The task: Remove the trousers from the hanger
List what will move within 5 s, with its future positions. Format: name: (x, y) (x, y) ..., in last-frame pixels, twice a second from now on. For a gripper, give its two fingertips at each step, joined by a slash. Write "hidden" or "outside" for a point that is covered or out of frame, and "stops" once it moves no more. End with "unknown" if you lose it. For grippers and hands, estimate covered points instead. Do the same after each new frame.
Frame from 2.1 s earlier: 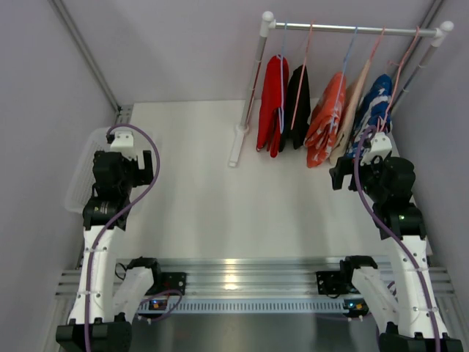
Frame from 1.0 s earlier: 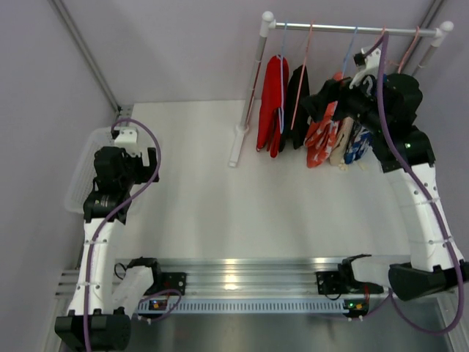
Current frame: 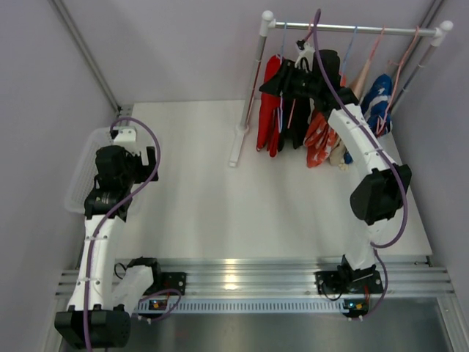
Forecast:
red trousers: (271, 105) (271, 111) (272, 118) (272, 119) (273, 118) (272, 116) (273, 115) (270, 115) (269, 114) (266, 114) (263, 112)
light blue wire hanger: (281, 82) (282, 79) (283, 75) (285, 75) (287, 79) (286, 81) (287, 81) (282, 80) (278, 80) (274, 79) (270, 78)
pink wire hanger: (300, 78) (300, 78) (301, 78) (301, 78) (301, 78) (301, 78) (301, 78) (300, 78) (295, 78) (291, 77) (286, 76)
robot's left gripper: (125, 166)/(154, 165) (126, 166)/(154, 165) (128, 166)/(156, 165) (128, 166)/(156, 165) (128, 166)/(156, 165) (129, 168)/(157, 167) (129, 168)/(157, 167) (131, 168)/(159, 167) stops
robot's right gripper: (260, 89)/(266, 91) (256, 84)/(260, 86) (259, 77)/(263, 79) (260, 79)/(264, 81) (260, 79)/(267, 82) (271, 81)/(276, 86) (270, 79)/(272, 82) (266, 78)/(268, 82) (259, 79)/(261, 83) (254, 77)/(255, 83) (248, 81)/(248, 82)

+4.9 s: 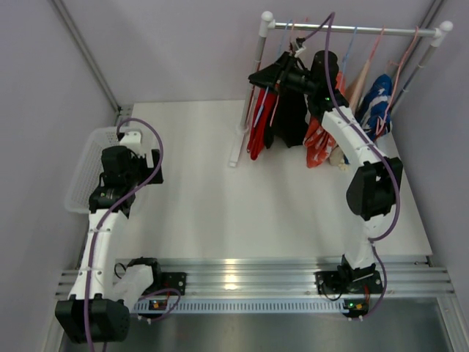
red trousers: (263, 114) (264, 109) (265, 105) (270, 96) (268, 113) (254, 145) (211, 165) (202, 138) (220, 114) (202, 115) (214, 111)
light blue wire hanger: (270, 78) (269, 79) (273, 82) (276, 85) (279, 106) (266, 143) (213, 133) (203, 109) (202, 86) stops
black trousers: (289, 109) (288, 108) (288, 109) (290, 113) (291, 118) (286, 120) (286, 115) (282, 118) stops
pink wire hanger: (286, 76) (285, 76) (287, 79) (290, 83) (294, 86) (287, 81) (289, 84) stops
robot's left gripper: (133, 170)/(160, 169) (133, 170)/(160, 170) (133, 170)/(161, 169) (133, 170)/(161, 170) (136, 169)/(163, 170) (147, 173)/(173, 182) (147, 173)/(173, 183) (147, 157)/(174, 169) (167, 139)/(193, 155) (179, 131)/(203, 143) (175, 126)/(200, 134)
robot's right gripper: (248, 79)/(249, 81) (247, 82)/(247, 82) (251, 89)/(251, 89) (255, 92)/(255, 92) (257, 116)/(257, 116) (251, 166)/(251, 166) (204, 140)/(204, 140) (179, 114)/(179, 114) (182, 81)/(182, 81) stops

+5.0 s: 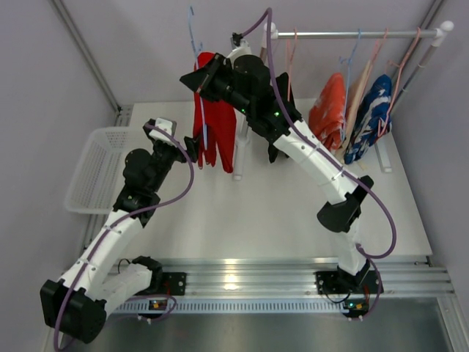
red trousers: (214, 111) (207, 110) (202, 112) (193, 109) (196, 109) (209, 111) (207, 110) (204, 117) (183, 122) (167, 108) (99, 91)
light blue wire hanger: (199, 84) (197, 85) (192, 89) (194, 94) (203, 94) (204, 94) (203, 94) (204, 102) (203, 104) (207, 117) (215, 126)
robot's left gripper: (175, 126)/(200, 134) (174, 123)/(201, 130) (173, 122)/(198, 127) (181, 118)/(183, 118) (180, 117)/(182, 117) (185, 119)/(204, 125) (188, 114)/(203, 118) (193, 112)/(193, 112) (173, 109)/(173, 109) (131, 74)/(131, 74) (53, 48)/(53, 48)
robot's right gripper: (181, 78)/(181, 78) (178, 81)/(178, 81) (173, 85)/(173, 85) (173, 88)/(173, 88) (186, 89)/(186, 89) (184, 89)/(184, 89) (182, 89)/(182, 89) (184, 97)/(184, 97) (196, 105)/(196, 105) (205, 123)/(205, 123) (200, 129)/(200, 129)

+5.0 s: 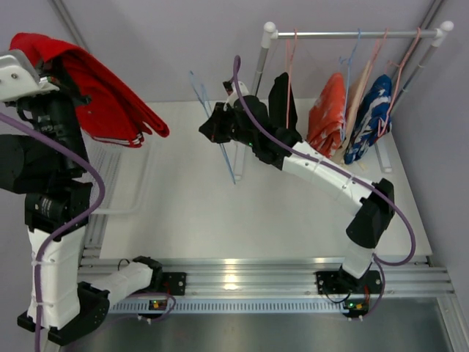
red trousers: (94, 90) (64, 148) (74, 184) (98, 172) (112, 162) stops
light blue wire hanger: (215, 127) (216, 125) (214, 125) (230, 123) (275, 120) (308, 137) (313, 141) (304, 100) (309, 76) (310, 69) (298, 74)
robot's left gripper: (49, 50)/(49, 50) (41, 123)/(41, 123) (60, 154)/(61, 153) (97, 135)/(97, 135) (118, 127)/(132, 129) (112, 123)/(138, 124) (94, 110)/(129, 114) (103, 124)/(137, 126) (106, 128)/(139, 131) stops
robot's right gripper: (200, 129)/(200, 129) (201, 124)/(201, 124) (201, 126)/(201, 126) (219, 128)/(219, 128) (267, 131)/(267, 131) (293, 138)/(293, 138) (300, 138)/(300, 138) (286, 90)/(286, 90) (308, 71)/(308, 71) (302, 68)/(302, 68) (279, 71)/(279, 71)

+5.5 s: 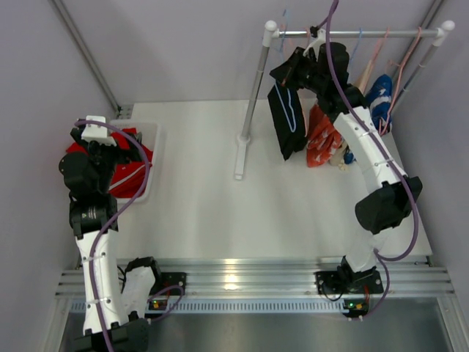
light blue wire hanger: (286, 78) (282, 84) (279, 85) (281, 85) (286, 85) (282, 83) (283, 86) (277, 82) (280, 81) (279, 84) (285, 86)
black trousers: (287, 119) (290, 113) (291, 111) (289, 117) (288, 118) (289, 116) (295, 114) (299, 115) (305, 124) (316, 156) (300, 202)
pink wire hanger: (298, 83) (297, 83) (297, 83) (298, 84) (300, 84) (300, 84) (301, 82) (310, 76) (324, 79) (330, 118) (306, 157)
robot's left gripper: (107, 131)/(140, 133) (108, 131)/(140, 134) (108, 135)/(141, 138) (109, 136)/(142, 139) (110, 137)/(142, 139) (111, 137)/(143, 139) (112, 137)/(143, 139) (112, 137)/(143, 139) (111, 137)/(143, 139) (111, 144)/(143, 145) (116, 164)/(148, 166)
robot's right gripper: (271, 72)/(271, 72) (266, 86)/(277, 90) (296, 76)/(318, 77) (299, 80)/(311, 83) (292, 81)/(301, 84) (289, 84)/(294, 86) (287, 86)/(287, 86) (295, 73)/(295, 73) (307, 71)/(307, 71) (312, 111)/(312, 111) (294, 168)/(294, 168)

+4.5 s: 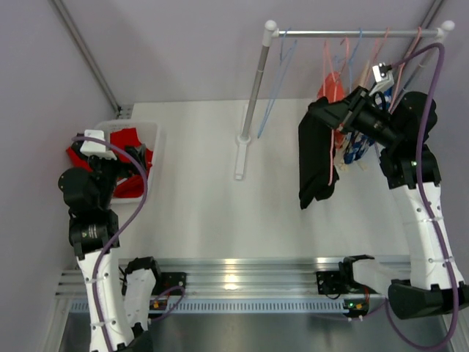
light blue wire hanger: (278, 84) (285, 86) (282, 86) (288, 83) (287, 79) (286, 78) (286, 78) (287, 78) (288, 80) stops
black trousers: (317, 153) (304, 201) (245, 210) (220, 170) (206, 156) (209, 153) (205, 151) (206, 154) stops
pink wire hanger: (332, 114) (311, 157) (238, 156) (203, 120) (196, 105) (195, 100) (192, 100) (192, 105) (194, 106) (196, 107) (208, 110)
robot's left gripper: (111, 143)/(143, 144) (116, 163)/(148, 165) (121, 177)/(152, 179) (147, 182)/(174, 195) (160, 168)/(182, 185) (168, 157)/(187, 175) (187, 160)/(202, 179) (188, 165)/(194, 173) (186, 166)/(194, 179) (186, 170)/(192, 179) (183, 168)/(183, 168)
robot's right gripper: (312, 108)/(312, 108) (297, 164)/(297, 164) (239, 176)/(239, 176) (184, 127)/(184, 127) (174, 102)/(174, 102) (172, 102)/(172, 102) (170, 102)/(170, 102) (171, 108)/(171, 108) (172, 109)/(172, 109) (174, 110)/(174, 110) (187, 112)/(187, 112)

